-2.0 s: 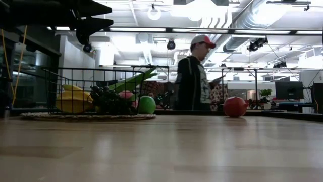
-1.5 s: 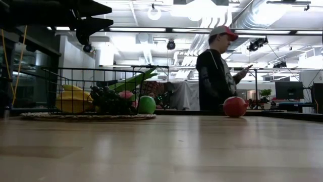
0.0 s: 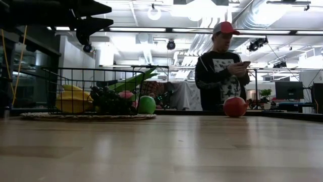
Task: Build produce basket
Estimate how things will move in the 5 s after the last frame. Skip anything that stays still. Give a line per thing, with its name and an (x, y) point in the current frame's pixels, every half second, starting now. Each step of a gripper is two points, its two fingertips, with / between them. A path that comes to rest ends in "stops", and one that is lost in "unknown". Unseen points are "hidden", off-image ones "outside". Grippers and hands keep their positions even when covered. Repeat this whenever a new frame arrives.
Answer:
red bell pepper: hidden hidden (314, 53) (161, 29) (132, 30) (152, 22) (170, 14) (179, 35) (184, 57) (180, 51) (158, 51)
robot's left gripper: (113, 21)/(112, 11) (113, 21)/(112, 11) (111, 8)/outside (107, 2)/outside (107, 3)/outside (107, 4)/outside (110, 10)/outside (112, 14)/(109, 3) stops
robot's right gripper: outside outside outside (177, 22)/(177, 22) (146, 27)/(146, 27) (156, 22)/(156, 22) (188, 13)/(188, 13) (190, 12)/(190, 12) (201, 55)/(201, 55) (202, 56)/(202, 56) (172, 37)/(172, 37)

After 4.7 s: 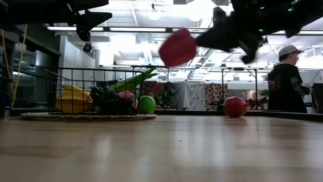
red bell pepper: (178, 48) (145, 53) (130, 58) (128, 67) (129, 85) stops
robot's right gripper: (194, 44)/(194, 44) (154, 40)/(154, 40) (142, 60)/(142, 60) (139, 58)/(140, 58) (149, 54)/(154, 56) (196, 46)/(198, 54) (201, 51)/(206, 59) (227, 93)/(237, 96) (239, 96)/(248, 94) (244, 105)/(250, 101) (248, 112)/(252, 107)

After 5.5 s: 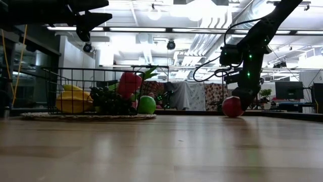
red pomegranate: (233, 107) (232, 106) (229, 94) (209, 67) (202, 50) (201, 44) (197, 45) (186, 45) (176, 45) (113, 101) (62, 101)
robot's right gripper: (244, 110)/(248, 107) (247, 108)/(247, 108) (246, 94)/(246, 94) (222, 69)/(222, 69) (213, 56)/(213, 56) (213, 56)/(213, 56) (213, 56)/(213, 56) (212, 55)/(212, 55) (190, 51)/(190, 51) (150, 45)/(150, 45) (165, 54)/(165, 54)

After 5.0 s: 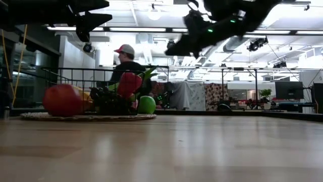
red pomegranate: (62, 101) (56, 101) (49, 101) (43, 101) stops
robot's left gripper: (112, 16)/(110, 6) (112, 16)/(110, 5) (112, 16)/(110, 5) (114, 20)/(112, 9) (125, 18)/outside (91, 44)/(96, 28) (40, 56)/(52, 55) (40, 70)/(44, 77) (36, 80)/(40, 90) (46, 90)/(51, 99) (45, 92)/(50, 102)
robot's right gripper: (165, 54)/(165, 54) (204, 51)/(204, 51) (199, 48)/(200, 53) (200, 41)/(199, 53) (200, 42)/(199, 54) (200, 43)/(200, 54) (200, 43)/(200, 55) (200, 45)/(200, 56) stops

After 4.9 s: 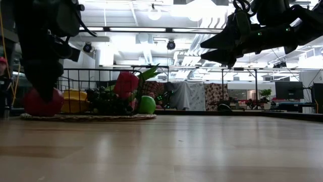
red pomegranate: (43, 102) (42, 101) (39, 87) (94, 41) (139, 30) (124, 29) (122, 29) (119, 47) (110, 60) (104, 67) (103, 79)
robot's left gripper: (46, 92)/(51, 102) (44, 92)/(48, 100) (47, 79)/(48, 80) (101, 35)/(100, 24) (136, 36)/(137, 25) (118, 34)/(116, 19) (117, 33)/(116, 18) (112, 44)/(118, 33) (98, 61)/(110, 57) (96, 63)/(109, 60) (95, 64)/(109, 60)

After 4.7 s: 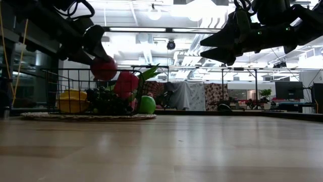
red pomegranate: (103, 68) (102, 86) stops
robot's left gripper: (96, 64)/(109, 60) (96, 63)/(110, 59) (119, 28)/(117, 11) (119, 26)/(115, 9) (119, 26)/(115, 9) (119, 26)/(115, 8) (121, 28)/(120, 11) (123, 21)/(121, 1) (97, 29)/(86, 1) (11, 62)/outside outside

